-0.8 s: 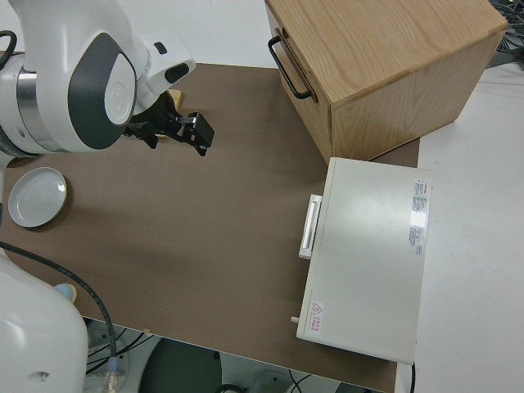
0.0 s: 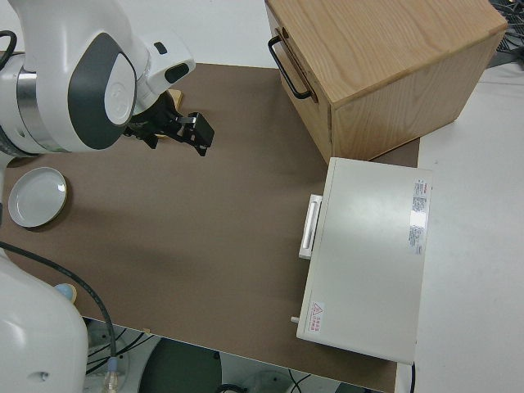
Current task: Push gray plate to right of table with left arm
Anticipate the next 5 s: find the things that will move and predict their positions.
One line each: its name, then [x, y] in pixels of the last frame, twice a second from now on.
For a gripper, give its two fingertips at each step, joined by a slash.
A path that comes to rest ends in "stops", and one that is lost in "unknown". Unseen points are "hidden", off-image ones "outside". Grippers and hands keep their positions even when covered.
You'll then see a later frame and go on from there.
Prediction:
gray plate: [38, 197] [38, 197] [38, 197] [38, 197] [38, 197] [38, 197] [37, 196] [36, 195] [39, 195] [48, 195] [64, 198]
left gripper: outside outside outside outside outside [9, 183]/[7, 187] [11, 188]/[9, 193] [13, 194]/[12, 198] [18, 198]/[16, 202] [26, 199]/[25, 203] [41, 203]/[39, 207]

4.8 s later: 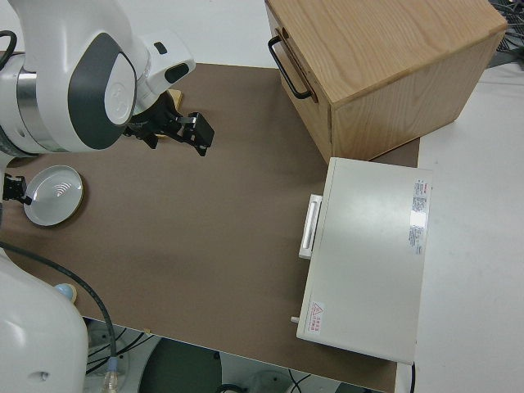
gray plate: [53, 196] [79, 202] [105, 209] [128, 215] [144, 217] [153, 220] [157, 221] [161, 221] stops
left gripper: [31, 200]/[30, 204] [56, 207]/[54, 212] [80, 215]/[79, 219] [103, 222]/[101, 226] [119, 225]/[117, 230] [128, 228]/[126, 232] [124, 220]/[115, 227] [118, 211]/[98, 220] [112, 201]/[82, 214] [72, 161]/[44, 176] outside

